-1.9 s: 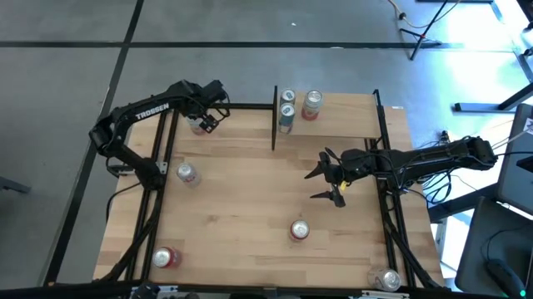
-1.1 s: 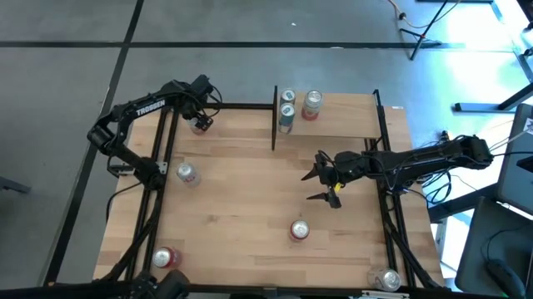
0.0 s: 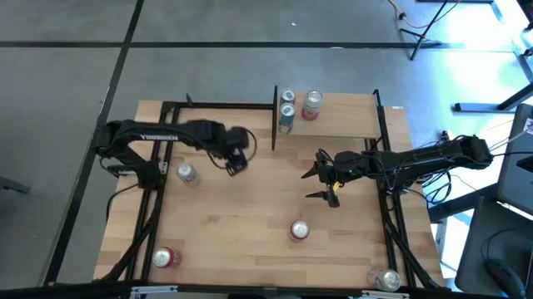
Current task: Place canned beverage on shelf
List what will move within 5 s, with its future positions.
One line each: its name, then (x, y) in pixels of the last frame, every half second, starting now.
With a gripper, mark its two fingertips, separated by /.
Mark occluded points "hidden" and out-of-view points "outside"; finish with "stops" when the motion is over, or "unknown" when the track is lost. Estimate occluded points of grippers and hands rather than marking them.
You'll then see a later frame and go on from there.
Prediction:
robot's left gripper: (232, 150)/(238, 160) (257, 172)/(262, 183) (260, 179)/(265, 195) (249, 169)/(253, 188) (248, 176)/(253, 192) (255, 176)/(259, 193) (256, 176)/(260, 192) (256, 176)/(260, 193) (256, 176)/(261, 193) (257, 177)/(261, 194) (255, 181)/(258, 198)
robot's right gripper: (305, 196)/(302, 179) (304, 197)/(300, 181) (303, 198)/(299, 181) (300, 196)/(297, 179) (279, 196)/(277, 179) (266, 195)/(265, 178) (265, 192)/(264, 176) (265, 190)/(265, 173) (262, 193)/(262, 177) (261, 196)/(260, 180) (262, 198)/(261, 178)

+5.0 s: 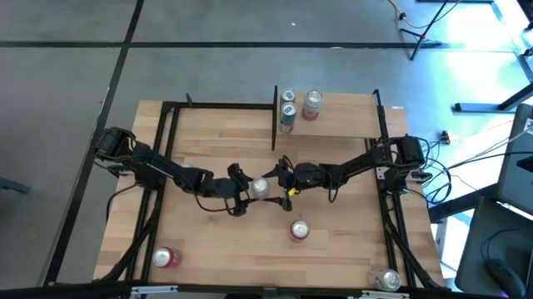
silver and red can: (260, 189) (260, 188) (260, 187) (288, 169) (311, 136) (311, 122) stops
robot's left gripper: (255, 181)/(258, 198) (252, 181)/(255, 198) (252, 182)/(255, 199) (252, 182)/(255, 199) (252, 182)/(256, 198) (252, 181)/(256, 198) (252, 181)/(256, 198) (252, 181)/(256, 198) (252, 181)/(256, 198) (261, 185)/(263, 202) (276, 193)/(279, 211)
robot's right gripper: (262, 198)/(261, 178) (257, 199)/(256, 179) (254, 195)/(254, 181) (279, 175)/(281, 159) (302, 137)/(309, 124) (302, 124)/(309, 113) (303, 122)/(311, 110) (302, 120)/(311, 106) (306, 116)/(315, 100) (319, 192)/(317, 172) (319, 233)/(319, 214)

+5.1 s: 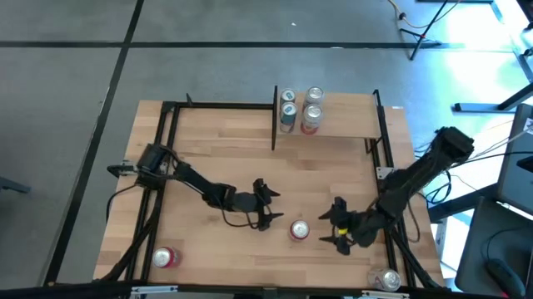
red soda can: (299, 231) (299, 231) (298, 231) (298, 231) (298, 231) (297, 230) (301, 222) (312, 200) (333, 149) (335, 125) (336, 108)
robot's left gripper: (281, 196)/(284, 213) (286, 201)/(289, 219) (290, 211)/(288, 229) (288, 216)/(286, 234) (287, 217)/(285, 236) (287, 217)/(285, 236) (287, 217)/(285, 236) (283, 227)/(279, 245) (282, 227)/(279, 246) (283, 222)/(280, 241) (285, 213)/(282, 231)
robot's right gripper: (318, 238)/(318, 220) (304, 240)/(307, 223) (305, 234)/(309, 218) (316, 233)/(319, 216) (303, 238)/(306, 218) (294, 240)/(295, 220) (293, 237)/(294, 222) (309, 205)/(311, 189) (330, 153)/(335, 139) (331, 127)/(337, 115) (333, 109)/(338, 99)

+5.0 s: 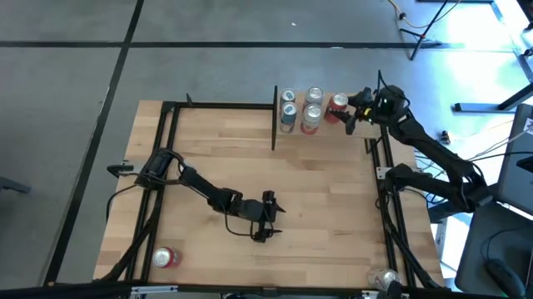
red soda can: (167, 257) (167, 257) (167, 257) (167, 257) (167, 257) (167, 257) hidden hidden (167, 258) (178, 261) (208, 262)
robot's left gripper: (285, 213)/(282, 231) (286, 210)/(283, 228) (286, 210)/(283, 228) (290, 208)/(288, 226) (266, 219)/(270, 238) (216, 232)/(230, 247) (182, 261)/(199, 275) (161, 251)/(180, 261) (156, 252)/(174, 261) (163, 260)/(178, 269) (213, 250)/(223, 262)
robot's right gripper: (333, 109)/(338, 99) (332, 105)/(338, 94) (338, 99)/(347, 85) (338, 139)/(336, 118) (326, 211)/(319, 188) (331, 264)/(319, 243) (332, 270)/(319, 247) (330, 269)/(318, 246) (326, 265)/(316, 243) stops

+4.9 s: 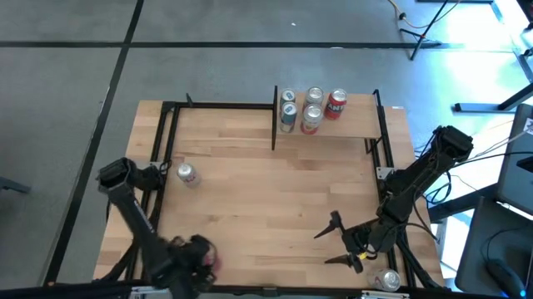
red soda can: (208, 262) hidden hidden hidden hidden hidden hidden (274, 216) (274, 214) (274, 213) (293, 193)
robot's left gripper: (200, 256)/(210, 267) (262, 226)/(266, 241) (277, 215)/(273, 230) (275, 215)/(267, 232) (271, 208)/(263, 229) (253, 213)/(253, 235) (259, 216)/(266, 235) (259, 204)/(268, 222) (253, 203)/(261, 221) stops
robot's right gripper: (324, 262)/(315, 239) (331, 266)/(320, 244) (324, 256)/(318, 234) (314, 240)/(312, 219) (306, 229)/(306, 208) (298, 230)/(295, 209) (284, 215)/(285, 195) (284, 220)/(285, 200) (285, 221)/(285, 201) (275, 221)/(274, 202) (266, 225)/(265, 209)

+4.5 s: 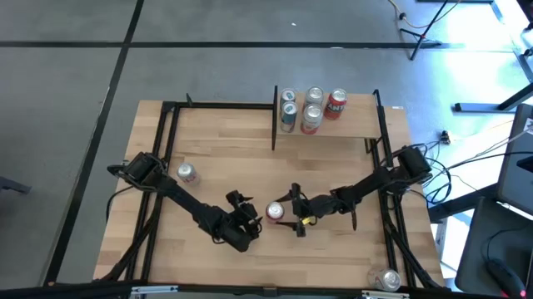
red soda can: (274, 213) (293, 193) (311, 174) (327, 156) (328, 143) (330, 129) (332, 119) (339, 117) (339, 119) (336, 119) (334, 120)
robot's right gripper: (275, 221)/(274, 202) (266, 225)/(265, 209) (285, 202)/(288, 185) (319, 155)/(327, 140) (328, 128)/(337, 116) (323, 122)/(332, 112) (321, 124)/(332, 110) (330, 119)/(341, 106) (331, 121)/(341, 108) (324, 124)/(336, 111) (330, 121)/(343, 105)

